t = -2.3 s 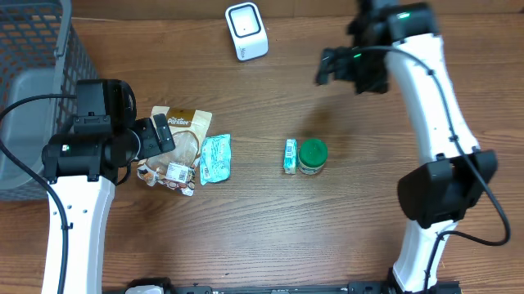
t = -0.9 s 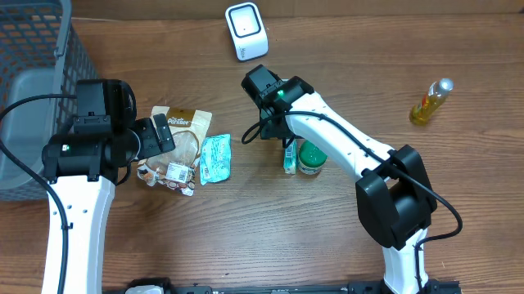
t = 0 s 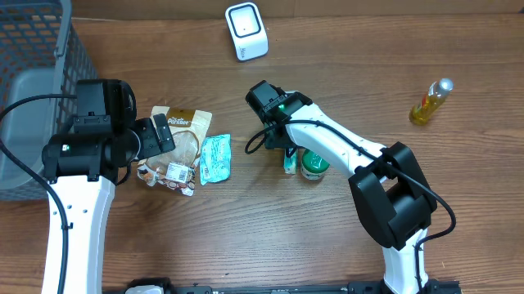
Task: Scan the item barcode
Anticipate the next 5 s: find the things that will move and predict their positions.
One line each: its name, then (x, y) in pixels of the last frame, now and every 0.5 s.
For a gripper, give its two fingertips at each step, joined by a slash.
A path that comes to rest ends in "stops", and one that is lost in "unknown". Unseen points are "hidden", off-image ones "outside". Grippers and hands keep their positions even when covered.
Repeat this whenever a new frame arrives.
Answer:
small teal tissue pack: (290, 156) (290, 156) (289, 156) (286, 156) (286, 156) (285, 156) (284, 155) (284, 155) (280, 154) (278, 153) (276, 153)
robot's right gripper: (279, 139)/(301, 139) (282, 144)/(299, 144) (285, 146)/(296, 146) (276, 147)/(297, 147) (280, 153)/(298, 153) (279, 158)/(295, 158) (283, 157)/(290, 157) (283, 158)/(290, 158) (279, 153)/(285, 153) (265, 143)/(285, 143) (259, 139)/(286, 140)

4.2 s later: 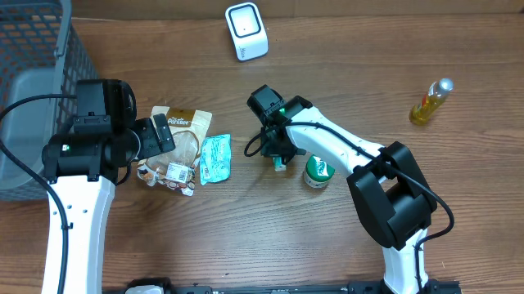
small teal tissue pack: (278, 154) (277, 153) (276, 153) (274, 153) (272, 152) (269, 152) (268, 152) (268, 152) (266, 152) (261, 154) (256, 155)
robot's right gripper: (280, 150)/(281, 150) (270, 140)/(276, 140) (261, 145)/(290, 146) (264, 159)/(287, 160) (260, 160)/(280, 161) (260, 156)/(279, 157) (252, 145)/(283, 146) (249, 135)/(286, 133) (289, 114)/(297, 115) (284, 140)/(284, 140) (269, 150)/(270, 150)

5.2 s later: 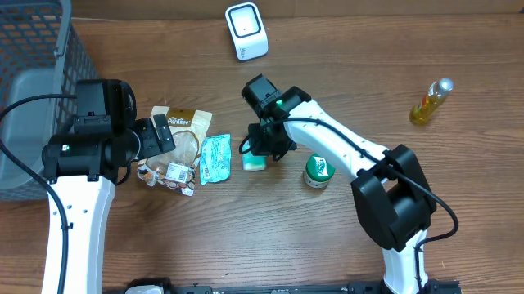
small teal tissue pack: (254, 156) (253, 156) (252, 157) (251, 157) (250, 157) (249, 157) (255, 153) (268, 145) (268, 138) (275, 98) (282, 57)
robot's right gripper: (263, 151)/(264, 151) (255, 152)/(265, 151) (256, 151)/(266, 150) (256, 156)/(266, 155) (257, 156)/(265, 155) (254, 156)/(268, 155) (258, 155)/(268, 155) (274, 143)/(286, 145) (275, 146)/(275, 146) (284, 129)/(284, 129) (288, 70)/(288, 70)

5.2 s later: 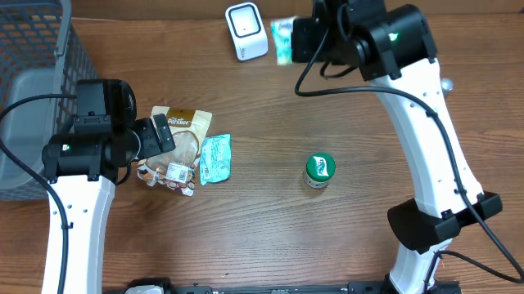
small teal tissue pack: (285, 41) (286, 2) hidden hidden hidden hidden hidden hidden hidden hidden hidden
robot's right gripper: (299, 38)/(299, 38) outside outside (255, 5)/(255, 5) (254, 7)/(254, 7) (254, 10)/(254, 10) (253, 15)/(253, 15) (253, 15)/(253, 15) outside outside (323, 73)/(323, 73)

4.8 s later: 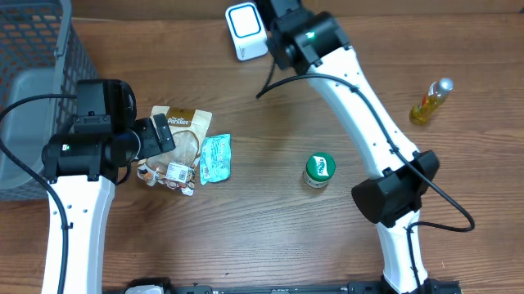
small teal tissue pack: hidden hidden (347, 142) (360, 146) (382, 148) (391, 147) (391, 147) (391, 147) hidden hidden hidden
robot's right gripper: (302, 46)/(302, 46) (348, 94)/(353, 94) (338, 132)/(355, 134) (347, 148)/(363, 149) (379, 147)/(397, 149) (366, 129)/(386, 132) (332, 120)/(354, 121) (313, 136)/(344, 138) (307, 159)/(340, 162) (305, 164)/(336, 169) (307, 165)/(331, 172)

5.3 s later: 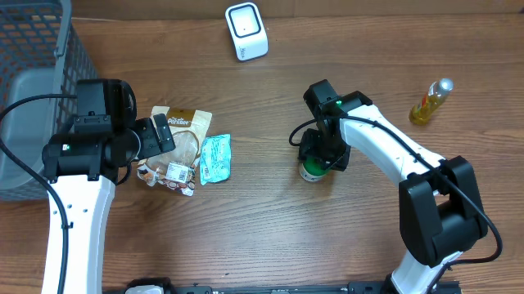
jar with green lid: (314, 165) (302, 160) (289, 155) (278, 152) (273, 153) stops
robot's right gripper: (304, 160)/(326, 166) (293, 154)/(315, 157) (276, 163)/(298, 158) (267, 157)/(288, 149) (260, 157)/(286, 145) (248, 135)/(284, 122) (255, 135)/(294, 132) (256, 157)/(293, 154) (260, 157)/(287, 155) (249, 154)/(286, 152) (255, 147)/(292, 145)

